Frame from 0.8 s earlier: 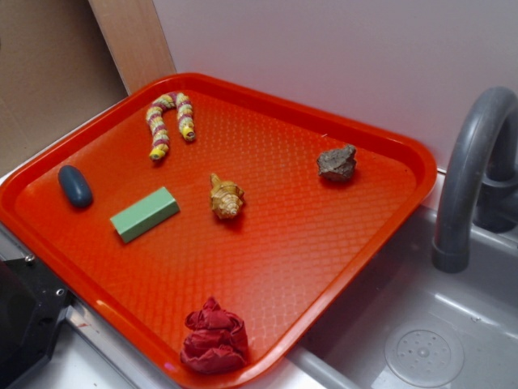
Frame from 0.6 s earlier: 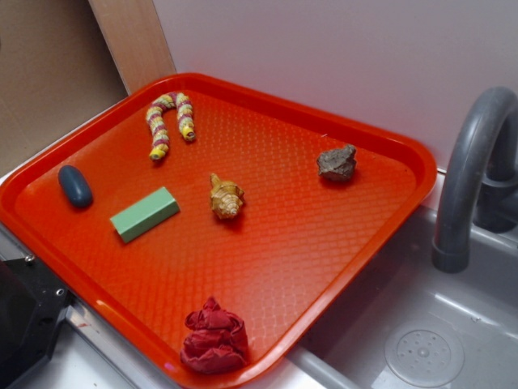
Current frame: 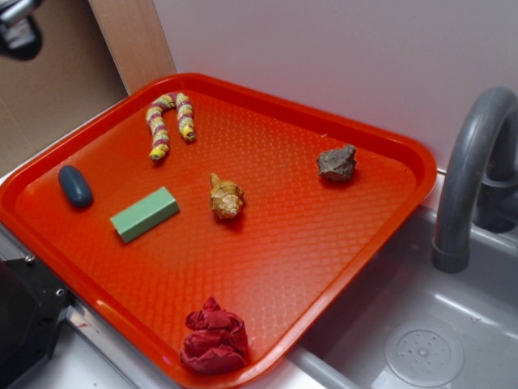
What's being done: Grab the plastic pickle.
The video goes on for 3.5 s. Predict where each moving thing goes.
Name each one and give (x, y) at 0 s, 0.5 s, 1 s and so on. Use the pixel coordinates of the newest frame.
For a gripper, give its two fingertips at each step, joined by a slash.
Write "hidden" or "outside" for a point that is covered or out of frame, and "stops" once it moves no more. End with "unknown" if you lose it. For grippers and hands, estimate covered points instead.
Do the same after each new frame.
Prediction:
dark green plastic pickle: (75, 186) (75, 186) (75, 186) (75, 186) (75, 186) (81, 185) (85, 163) (117, 114)
robot's right gripper: outside/(19, 46) outside/(58, 50) (35, 117)/(96, 100) (50, 155)/(107, 150) (49, 186)/(104, 183) (71, 192)/(111, 185) (71, 176)/(105, 181) (122, 119)/(150, 139)

